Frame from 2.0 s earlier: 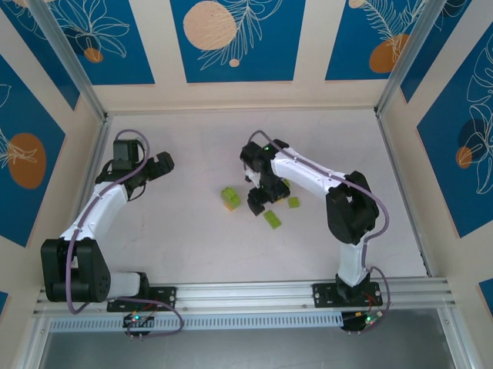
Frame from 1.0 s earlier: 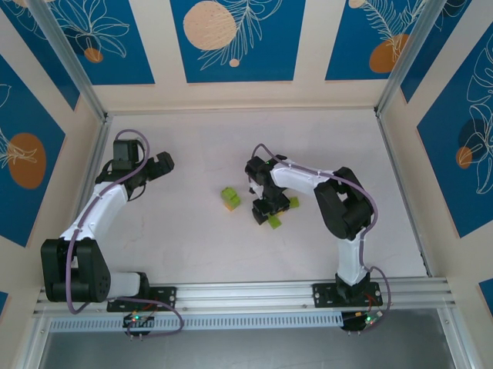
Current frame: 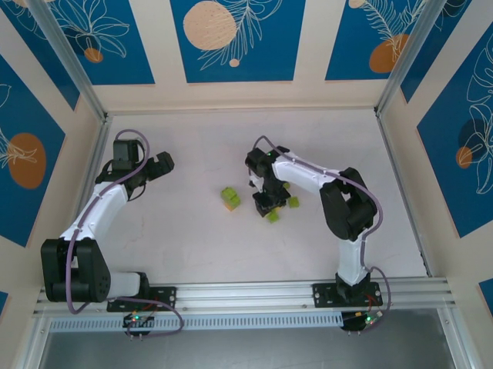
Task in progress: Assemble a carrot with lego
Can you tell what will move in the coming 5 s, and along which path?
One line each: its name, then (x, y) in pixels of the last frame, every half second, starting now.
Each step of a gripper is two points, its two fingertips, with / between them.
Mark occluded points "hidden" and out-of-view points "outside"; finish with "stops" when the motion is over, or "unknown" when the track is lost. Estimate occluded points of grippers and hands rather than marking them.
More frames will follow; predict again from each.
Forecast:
long green lego brick: (270, 214) (252, 200) (235, 187) (232, 190) (231, 191) stops
robot's right gripper: (267, 214)/(274, 211) (238, 180)/(245, 176) (231, 189)/(238, 185) (229, 192)/(235, 188) (228, 192)/(234, 188) (227, 190)/(233, 186) (227, 190)/(233, 186) (228, 192)/(234, 188) (227, 193)/(233, 188) (225, 197)/(230, 191) (228, 194)/(233, 188)

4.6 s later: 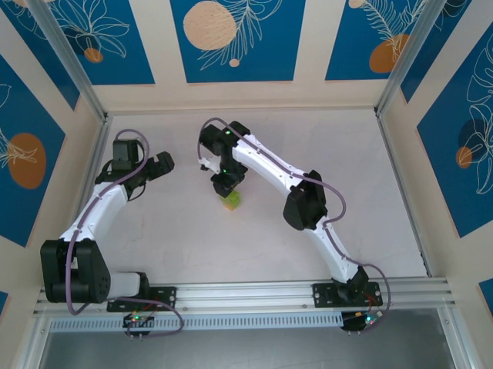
orange and green lego stack: (230, 199) (230, 199) (230, 199) (230, 199) (233, 200) (235, 215) (236, 232) (237, 244) stops
long green lego brick: (230, 194) (230, 194) (230, 194) (230, 195) (233, 195) (234, 210) (236, 227) (237, 239) stops
robot's left gripper: (144, 173)/(168, 162) (144, 173)/(168, 162) (144, 173)/(168, 162) (144, 173)/(168, 162) (144, 172)/(168, 162) (144, 172)/(168, 162) (144, 172)/(167, 162) (144, 172)/(168, 162) (144, 171)/(167, 161) (143, 171)/(167, 161) (154, 167)/(175, 160)
robot's right gripper: (226, 195)/(231, 189) (228, 194)/(233, 188) (228, 195)/(233, 189) (228, 196)/(233, 190) (229, 194)/(234, 188) (240, 219)/(243, 212) (240, 236)/(241, 228) (236, 240)/(237, 232) (236, 242)/(237, 232) (236, 246)/(237, 227) (240, 190)/(253, 169)

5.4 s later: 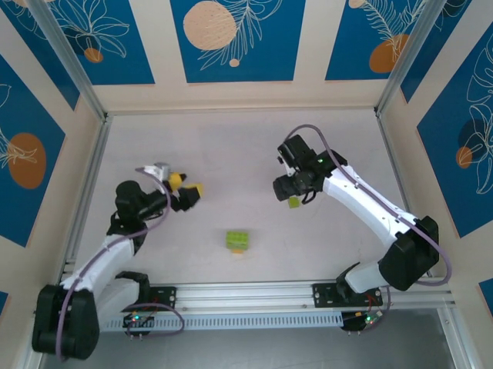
robot's left gripper: (186, 175)/(201, 184) (224, 207)/(229, 234) (232, 213)/(240, 239) (237, 217)/(242, 242) (238, 226)/(241, 248) (239, 231)/(240, 247) (239, 235)/(240, 247) stops
robot's right gripper: (282, 191)/(303, 183) (285, 198)/(305, 195) (283, 204)/(303, 201) (283, 202)/(303, 200) (279, 202)/(298, 199) (282, 204)/(301, 201) (288, 210)/(307, 207) (289, 209)/(309, 207) (286, 208)/(304, 206) (285, 200)/(300, 198) (287, 201)/(298, 199)

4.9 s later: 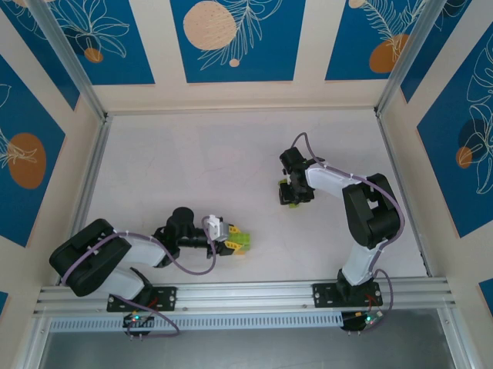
small green lego brick: (293, 202) (293, 202) (295, 202) (271, 218) (257, 232) (254, 233) (252, 234) stops
robot's right gripper: (287, 201)/(298, 199) (289, 200)/(299, 199) (290, 200)/(298, 199) (264, 212)/(274, 211) (251, 227)/(261, 227) (249, 228)/(259, 228) stops

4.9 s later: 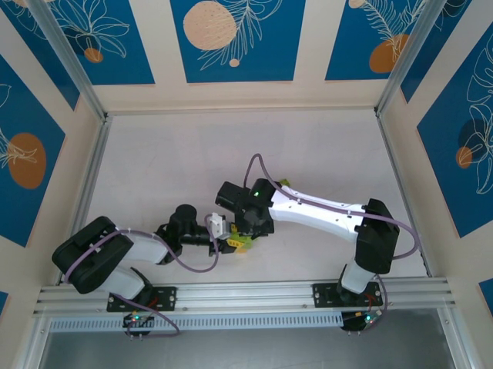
small green lego brick: (250, 236) (250, 235) (251, 233) (252, 232) (252, 232) (252, 231) (250, 228) (249, 224) (245, 223) (239, 221) (235, 222)
robot's left gripper: (243, 233)/(243, 242) (243, 233)/(243, 242) (243, 232)/(244, 242) (242, 230)/(243, 246) (241, 224)/(244, 251) stops
robot's right gripper: (248, 232)/(257, 231) (247, 232)/(258, 231) (243, 231)/(267, 227) (257, 215)/(281, 214) (263, 235)/(286, 232) (264, 249)/(286, 247) (266, 240)/(288, 239) (268, 232)/(289, 231) (261, 223)/(281, 222) (253, 213)/(273, 212) (247, 209)/(267, 206)

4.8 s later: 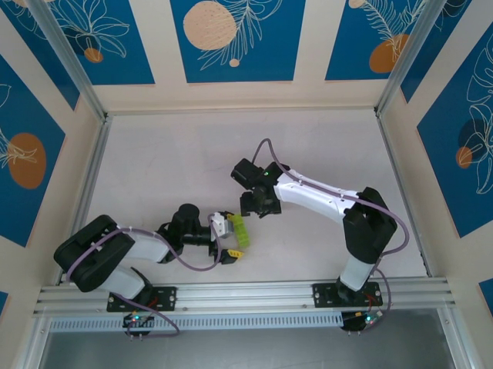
small green lego brick: (236, 221) (233, 224) (230, 226) (229, 229) stops
robot's left gripper: (241, 225)/(243, 252) (241, 223)/(244, 250) (239, 220)/(244, 247) (239, 220)/(244, 246) (240, 224)/(243, 241) (239, 224)/(242, 242) (240, 227)/(242, 240) stops
robot's right gripper: (250, 211)/(269, 209) (243, 209)/(263, 206) (236, 214)/(255, 210) (239, 216)/(258, 211) (277, 193)/(297, 192) (283, 191)/(301, 188) (280, 181)/(297, 178) (279, 186)/(294, 182) (280, 187)/(292, 184) (278, 181)/(290, 177) (279, 183)/(291, 180)

